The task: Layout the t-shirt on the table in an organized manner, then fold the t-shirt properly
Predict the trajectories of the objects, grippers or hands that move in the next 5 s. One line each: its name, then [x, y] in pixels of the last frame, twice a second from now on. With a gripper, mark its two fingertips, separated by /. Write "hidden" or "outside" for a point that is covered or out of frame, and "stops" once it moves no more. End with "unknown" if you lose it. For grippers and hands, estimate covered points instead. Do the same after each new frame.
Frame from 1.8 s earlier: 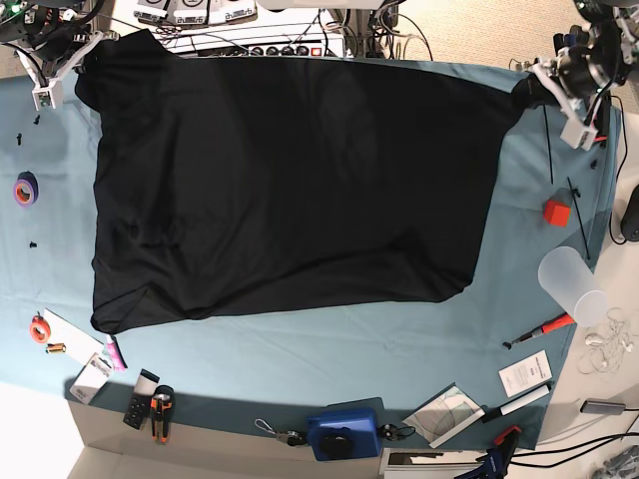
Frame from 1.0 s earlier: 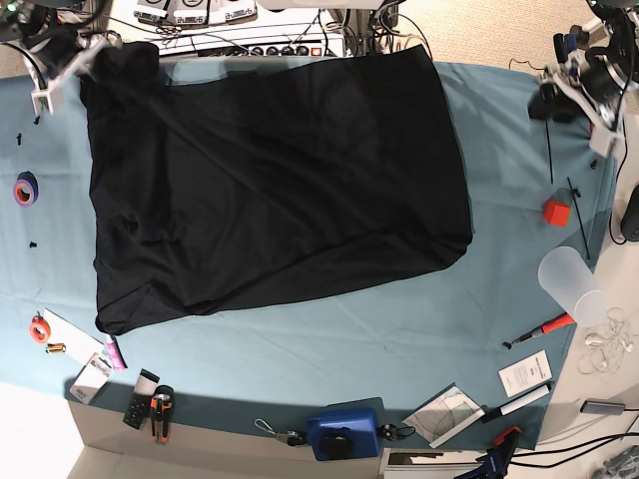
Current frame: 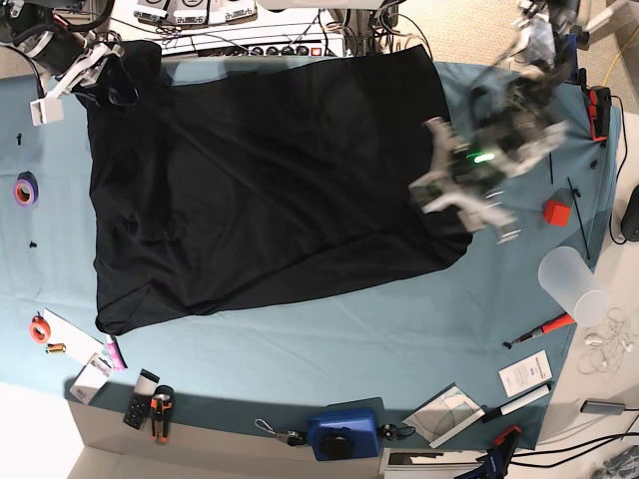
black t-shirt: [268, 180] [268, 180] [272, 187] [278, 198] [292, 220] stops
robot's left gripper: [437, 239]/[416, 209] [419, 266]/[403, 237] [413, 275]/[412, 272] [443, 343]/[441, 341] [451, 390]/[431, 372] [480, 374]/[469, 369] [500, 361]/[499, 361] [487, 247]/[486, 246] [481, 194]/[480, 194] stops
robot's right gripper: [139, 90]/[125, 93] [135, 86]/[121, 89] [136, 86]/[121, 90] [135, 92]/[120, 95] [132, 115]/[117, 118] [132, 115]/[117, 119] [127, 108]/[111, 112] [133, 129]/[120, 135] [74, 172]/[57, 172] [99, 243]/[84, 241] [126, 230]/[111, 227]

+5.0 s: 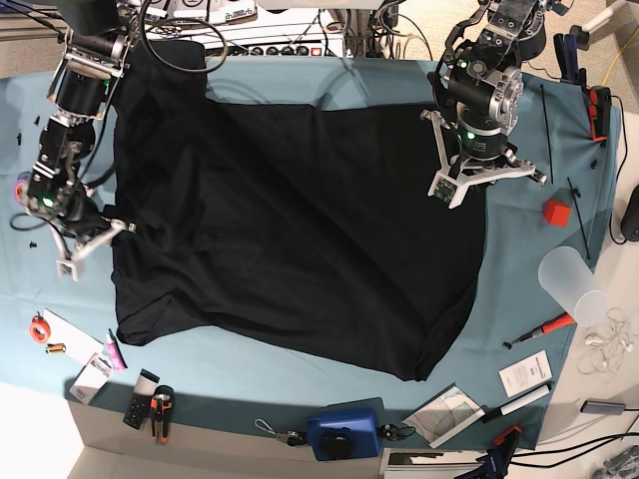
black t-shirt: [292, 220] [286, 222] [274, 227] [268, 230] [268, 230] [268, 230] [268, 230] [268, 230] [268, 230] [267, 227] [262, 219]
robot's left gripper: [479, 194]/[478, 194] [470, 195]/[469, 195] [465, 193]/[464, 193] [470, 193]/[469, 193] [478, 180]/[477, 179] [467, 158]/[466, 157] [446, 159]/[445, 158] [444, 162]/[443, 162] [442, 168]/[440, 168] [441, 168]/[440, 168] [462, 155]/[426, 144]
robot's right gripper: [126, 230]/[111, 227] [82, 303]/[80, 302] [86, 349]/[84, 349] [67, 365]/[50, 360] [42, 302]/[29, 297] [49, 172]/[40, 169] [107, 85]/[98, 81] [121, 82]/[112, 78] [147, 88]/[138, 84] [145, 83]/[143, 83] [97, 90]/[96, 90]

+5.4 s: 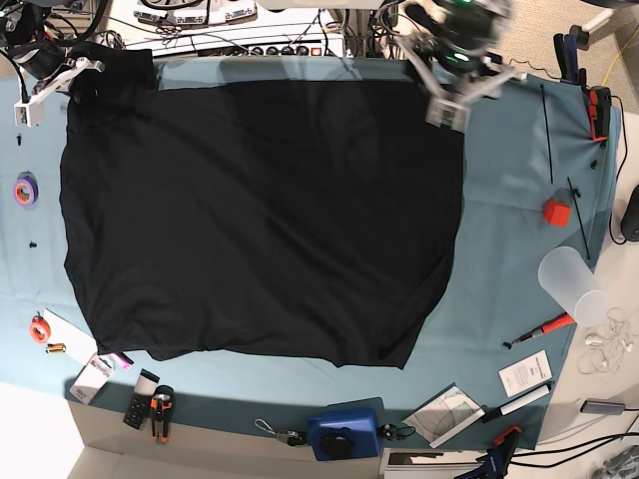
black t-shirt: [258, 213] [258, 213] [258, 213] [258, 213] [249, 218] [245, 233] [246, 248] [245, 260] stops
robot's left gripper: [464, 106]/[429, 99] [479, 100]/[450, 101] [457, 102]/[439, 103] [450, 103]/[448, 103] [452, 131]/[450, 131] [459, 149]/[457, 149] [460, 186]/[458, 186] [445, 211]/[443, 211] [427, 239]/[425, 238] [444, 259]/[414, 256] [443, 252]/[412, 248]
robot's right gripper: [97, 89]/[96, 89] [98, 89]/[96, 89] [98, 90]/[96, 90] [99, 96]/[97, 96] [70, 111]/[68, 111] [81, 115]/[79, 115] [61, 172]/[59, 172] [76, 213]/[74, 213] [79, 229]/[78, 228] [74, 256]/[60, 249] [38, 265]/[26, 257]

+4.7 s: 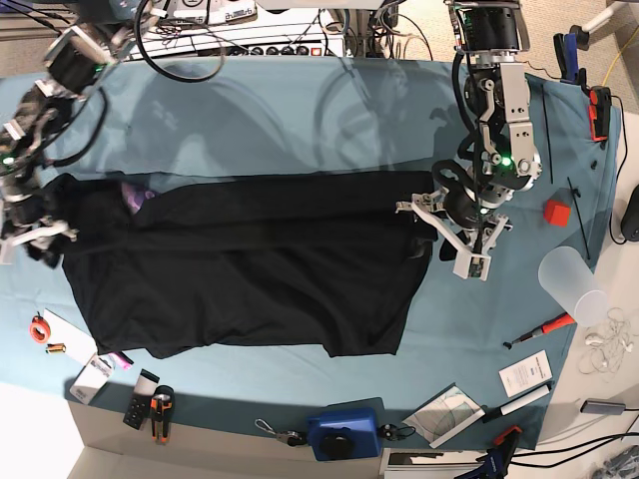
black t-shirt: [241, 261] [241, 261] [241, 261] [241, 261] [241, 261] [241, 261] [241, 261] [241, 261] [241, 261] [239, 257] [243, 246]
robot's left gripper: [445, 263]/[414, 259] [449, 262]/[416, 255] [442, 199]/[411, 195] [435, 183]/[406, 180] [432, 183]/[403, 179] [432, 184]/[403, 180] [432, 184]/[403, 180] [432, 188]/[402, 184] [417, 198]/[389, 199] [403, 192]/[401, 192] [436, 183]/[435, 183]
robot's right gripper: [64, 259]/[49, 253] [9, 253]/outside [14, 167]/[5, 159] [73, 170]/[62, 164] [94, 187]/[82, 182] [67, 175]/[50, 169] [82, 182]/[62, 176] [77, 188]/[57, 181] [79, 185]/[58, 178] [59, 185]/[57, 185] [66, 170]/[64, 169]

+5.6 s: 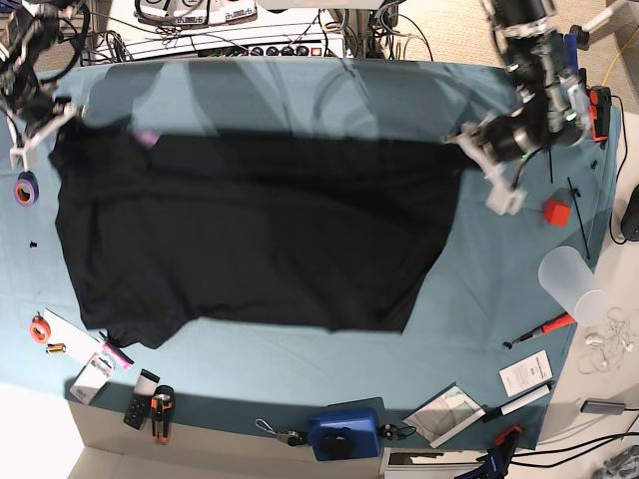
black t-shirt: [248, 233] [262, 210] [264, 207] [269, 191] [267, 186] [267, 186] [267, 186] [267, 186] [267, 186] [274, 188] [281, 192]
robot's left gripper: [450, 166]/[449, 166] [473, 136]/[472, 136] [473, 133]/[472, 134] [483, 116]/[481, 116] [488, 112]/[476, 113] [509, 114]/[491, 113] [526, 172]/[502, 163] [458, 260]/[431, 243] [434, 276]/[410, 260] [463, 292]/[440, 277] [516, 298]/[493, 285]
robot's right gripper: [78, 123]/[76, 123] [91, 106]/[89, 106] [103, 91]/[101, 91] [97, 77]/[94, 77] [99, 67]/[88, 67] [91, 67]/[78, 66] [41, 101]/[30, 99] [62, 176]/[50, 176] [97, 188]/[84, 189] stops

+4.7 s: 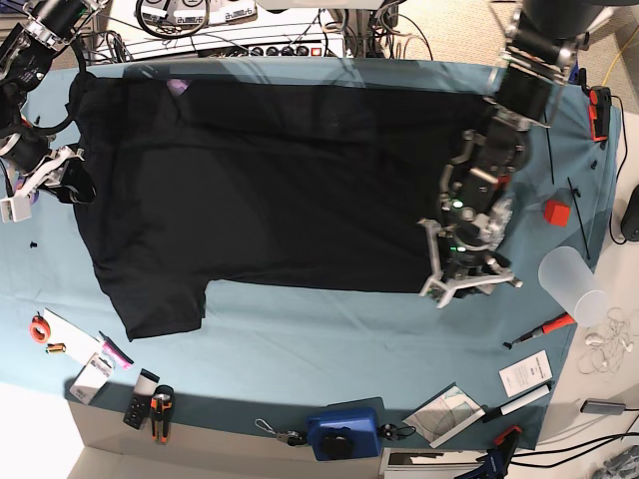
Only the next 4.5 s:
black t-shirt: [277, 190] [285, 194] [285, 194] [285, 194] [285, 193] [287, 191] stops
robot's left gripper: [476, 294]/[453, 280] [524, 308]/[500, 297] [497, 312]/[470, 300] [528, 268]/[498, 261] [581, 238]/[551, 237] [583, 242]/[553, 242] stops
robot's right gripper: [97, 188]/[84, 190] [90, 197]/[77, 198] [70, 203]/[55, 203] [43, 243]/[30, 239] [99, 259]/[85, 258] [105, 238]/[104, 237] [110, 208]/[109, 208] [100, 179]/[94, 181] [41, 252]/[25, 250] [93, 242]/[79, 238]

